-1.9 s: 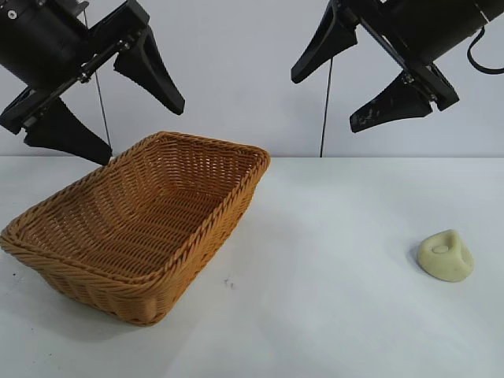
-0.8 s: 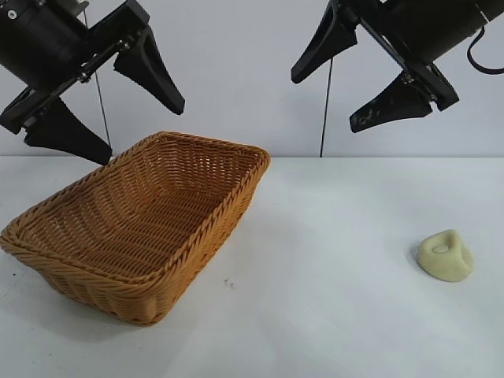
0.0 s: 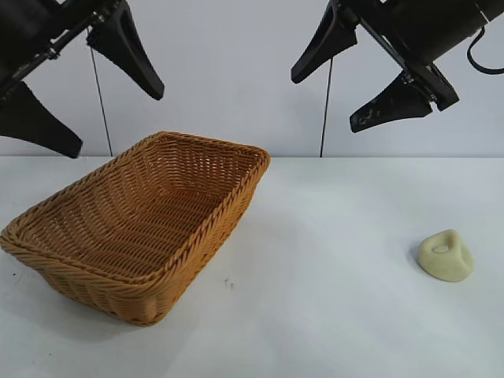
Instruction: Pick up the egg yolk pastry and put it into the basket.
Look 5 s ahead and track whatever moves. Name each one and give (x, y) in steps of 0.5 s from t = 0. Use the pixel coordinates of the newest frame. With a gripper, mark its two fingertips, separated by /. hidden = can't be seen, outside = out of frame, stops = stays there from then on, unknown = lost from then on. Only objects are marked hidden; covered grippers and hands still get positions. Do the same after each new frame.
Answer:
brown wicker basket: (140, 224) (140, 224) (140, 224) (140, 224) (140, 224) (158, 227) (180, 171) (188, 178) (209, 203) (231, 228) (233, 229)
robot's left gripper: (93, 146)/(146, 110) outside/(61, 152) (9, 264)/(72, 204) (30, 295)/(83, 239) (57, 317)/(101, 266) (74, 297)/(81, 290) (79, 223)/(86, 218) (91, 219)/(98, 216) (119, 213)/(126, 211) (128, 237)/(135, 235) (111, 243)/(154, 229)

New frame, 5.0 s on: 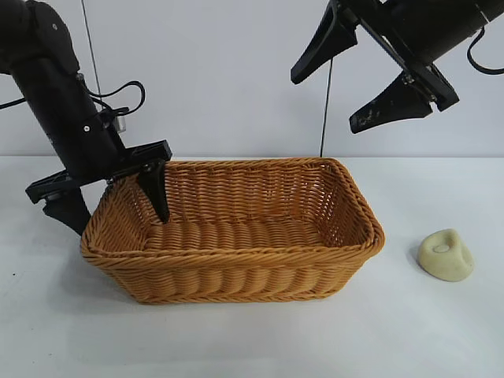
robot's left gripper: (111, 241)/(155, 227) (91, 145)/(140, 135) (8, 128)/(61, 127) outside/(8, 119) outside outside stops
robot's right gripper: (303, 97)/(341, 131) (303, 97)/(341, 131) (304, 97)/(341, 130) (304, 97)/(341, 130) (304, 97)/(341, 130) (304, 97)/(341, 130) (310, 106)/(349, 136) (399, 124)/(450, 132) (455, 162)/outside (435, 250)/(486, 252) (434, 272)/(470, 273)

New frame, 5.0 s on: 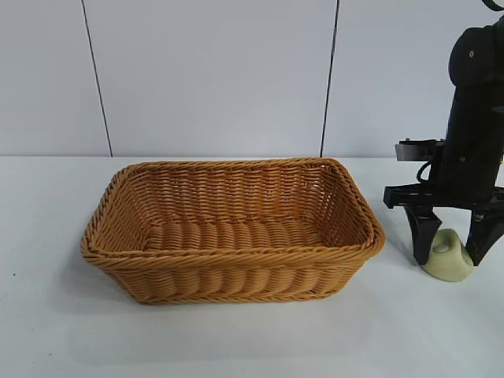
pale yellow egg yolk pastry: (445, 256) (450, 240) (414, 177) (337, 141) (260, 105) (236, 188) (226, 236) stops
robot's right gripper: (434, 272)/(470, 273) (448, 260)/(461, 260) (463, 144)/(476, 145) (396, 121)/(408, 121) (254, 126)/(266, 125) (228, 200)/(239, 198) (217, 243)/(247, 236) (215, 206)/(264, 194) (245, 123)/(292, 115) (366, 106)/(412, 101) (419, 103)/(467, 100)

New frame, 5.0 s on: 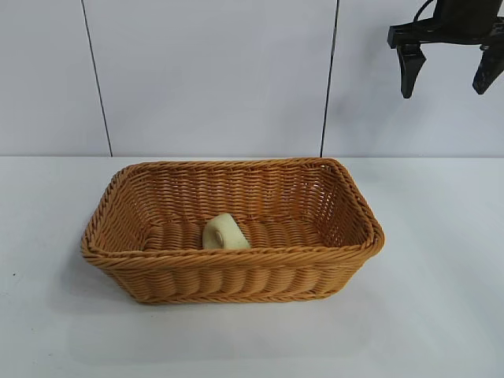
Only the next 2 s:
robot's right gripper: (419, 103)/(467, 100) (441, 132)/(494, 128) outside outside outside

